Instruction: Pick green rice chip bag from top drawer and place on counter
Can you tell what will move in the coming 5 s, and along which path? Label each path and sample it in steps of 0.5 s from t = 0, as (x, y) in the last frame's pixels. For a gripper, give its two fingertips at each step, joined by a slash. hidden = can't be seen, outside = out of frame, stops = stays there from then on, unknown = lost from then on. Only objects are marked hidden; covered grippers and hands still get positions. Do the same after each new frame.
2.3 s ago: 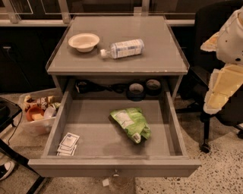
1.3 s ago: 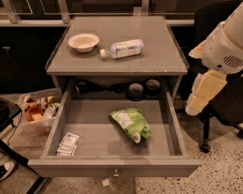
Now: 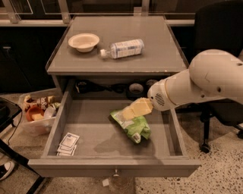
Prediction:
robot gripper: (120, 118)/(151, 100) (118, 116)/(149, 99) (116, 113)/(147, 99) (117, 117)/(147, 103) (119, 120)/(146, 107) (121, 125)/(147, 111) (121, 130)/(147, 115) (120, 135)/(146, 120) (120, 137)/(143, 124) (122, 137)/(140, 126) (124, 137)/(134, 130)

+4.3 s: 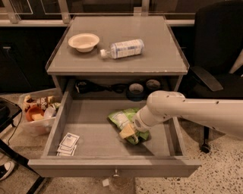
green rice chip bag: (129, 125) (128, 125) (129, 124) (132, 121) (134, 119) (136, 111) (138, 98) (140, 81) (142, 63) (143, 47) (149, 39)
robot gripper: (121, 137)/(142, 125) (123, 137)/(136, 129) (126, 135)/(136, 128) (128, 132)/(137, 125) (130, 130)/(139, 123) (132, 122)/(142, 115) (135, 109)/(145, 102) (138, 93)/(148, 87) (139, 76)/(150, 70) (140, 60)/(151, 55) (144, 51)/(155, 45)

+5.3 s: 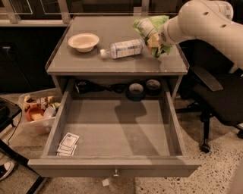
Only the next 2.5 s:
green rice chip bag: (154, 35) (164, 39) (166, 44) (164, 47) (163, 48) (161, 48)
robot gripper: (149, 47)/(159, 41) (158, 50)/(168, 44) (159, 54)/(169, 48) (157, 57)/(167, 51) (156, 58)/(170, 49) (155, 58)/(172, 48)

